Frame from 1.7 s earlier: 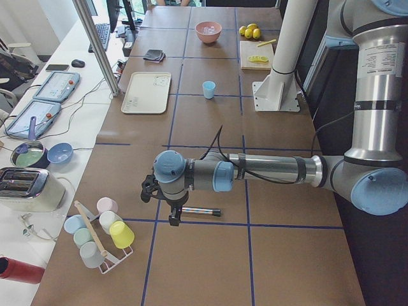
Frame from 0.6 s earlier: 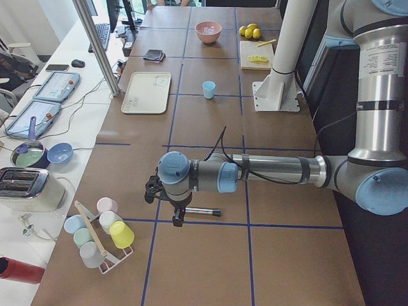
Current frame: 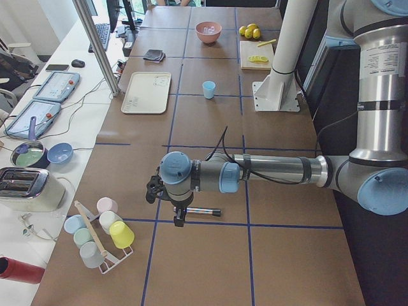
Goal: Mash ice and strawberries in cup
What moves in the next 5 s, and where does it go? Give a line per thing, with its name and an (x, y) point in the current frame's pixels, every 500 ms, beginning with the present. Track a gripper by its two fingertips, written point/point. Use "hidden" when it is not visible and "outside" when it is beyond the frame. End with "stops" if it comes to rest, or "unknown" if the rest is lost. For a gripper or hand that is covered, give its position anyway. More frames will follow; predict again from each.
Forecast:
robot's right gripper: (202, 5)/(201, 0) (207, 8)/(205, 3) (210, 14)/(208, 10) (212, 18)/(210, 15) (215, 23)/(212, 20) (216, 27)/(214, 24) (216, 29)/(214, 26) stops

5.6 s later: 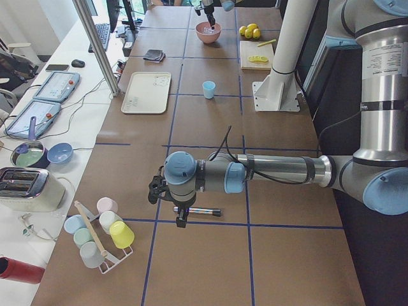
clear ice cube: (213, 29) (209, 22) (205, 15) (199, 25) (197, 40) (203, 57) (206, 67) (209, 77) (210, 81) stops
robot's right gripper: (214, 30)/(213, 29) (213, 24)/(212, 23) (208, 15)/(207, 14) (196, 21)/(196, 20) (196, 43)/(196, 41) (204, 59)/(204, 57) (208, 72)/(208, 70) (209, 79)/(209, 77) (210, 81)/(210, 79) stops

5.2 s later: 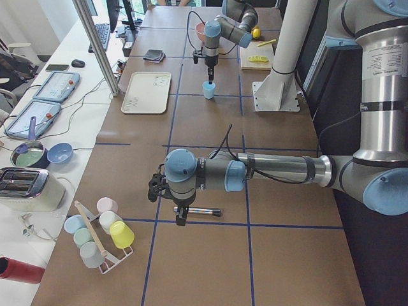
robot's right gripper: (210, 84)/(210, 81) (210, 84)/(210, 80) (211, 84)/(210, 76) (210, 84)/(210, 75) (206, 70)/(206, 62) (206, 46)/(206, 39) (206, 29)/(206, 23) (208, 21)/(207, 16) (209, 25)/(207, 19) (211, 29)/(209, 24) (212, 32)/(210, 27)

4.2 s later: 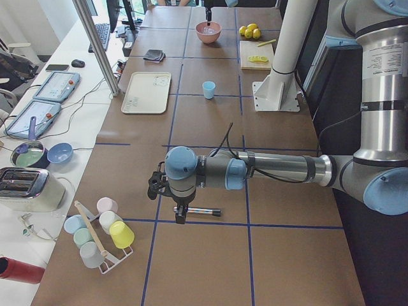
robot's right gripper: (209, 26)/(208, 21) (211, 31)/(210, 25) (212, 33)/(210, 28) (212, 34)/(211, 29) (212, 34)/(211, 30) (212, 34)/(211, 30) (212, 34)/(210, 30) (211, 34)/(210, 31) (211, 33)/(211, 31) (210, 30)/(210, 28) (206, 25)/(206, 24)

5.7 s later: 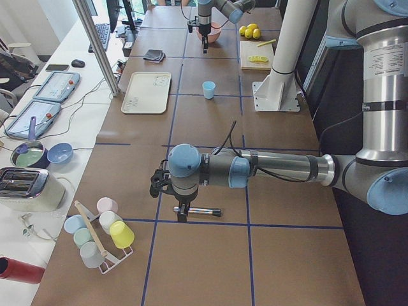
clear ice cube: (205, 52) (207, 69) (209, 81) (210, 83) (210, 84) (211, 85) hidden hidden hidden hidden hidden
robot's right gripper: (205, 53)/(205, 51) (207, 76)/(207, 73) (209, 82)/(209, 80) (210, 84)/(210, 81) (211, 84)/(211, 82) (211, 86)/(211, 79) (211, 85)/(211, 76) (208, 80)/(209, 71) (206, 56)/(206, 48) (206, 34)/(205, 27) (203, 22)/(203, 15)

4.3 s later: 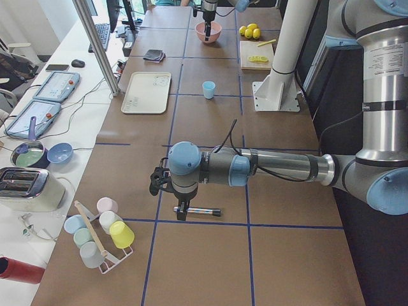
robot's left gripper: (183, 215)/(188, 192) (185, 211)/(189, 188) (186, 208)/(190, 185) (185, 206)/(190, 183) stops
robot's right gripper: (206, 41)/(206, 34) (204, 24)/(204, 17) (203, 23)/(203, 16) (202, 25)/(204, 19) (203, 28)/(204, 22) (202, 30)/(204, 24) (202, 31)/(204, 26) (205, 32)/(206, 27) stops

